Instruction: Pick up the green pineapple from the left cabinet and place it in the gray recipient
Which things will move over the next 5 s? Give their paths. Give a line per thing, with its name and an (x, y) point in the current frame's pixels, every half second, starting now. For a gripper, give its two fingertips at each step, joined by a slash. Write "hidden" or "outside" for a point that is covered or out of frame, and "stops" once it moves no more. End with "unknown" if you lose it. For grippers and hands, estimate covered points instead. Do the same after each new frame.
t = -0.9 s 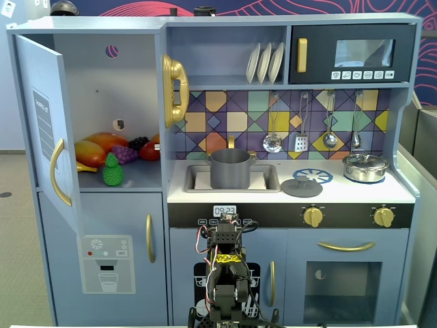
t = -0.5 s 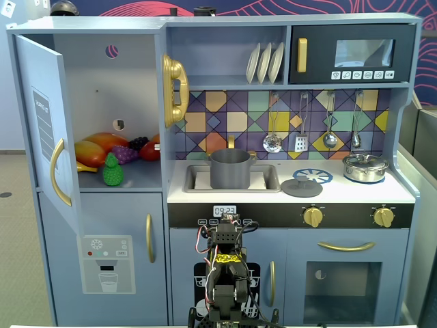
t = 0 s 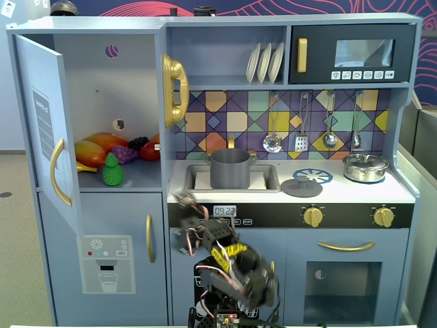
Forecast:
green toy pineapple: (113, 170) (113, 170) (113, 170) (113, 170) (113, 170) (114, 169) (142, 157) (188, 137) (215, 126) hidden hidden
black robot gripper: (171, 228)/(180, 221) (115, 191)/(142, 178) (108, 186)/(138, 174) (103, 183)/(134, 171) (97, 179)/(128, 168) (100, 175)/(124, 166) (131, 161)/(151, 156) (178, 141)/(197, 139) (209, 131)/(228, 130) (216, 134)/(237, 134) (220, 161)/(238, 161)

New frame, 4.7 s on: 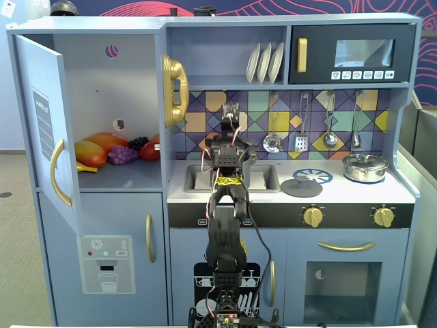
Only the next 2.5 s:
black robot gripper: (218, 136)/(241, 136) (221, 177)/(236, 177) (224, 218)/(232, 218) (225, 225)/(231, 225) stops

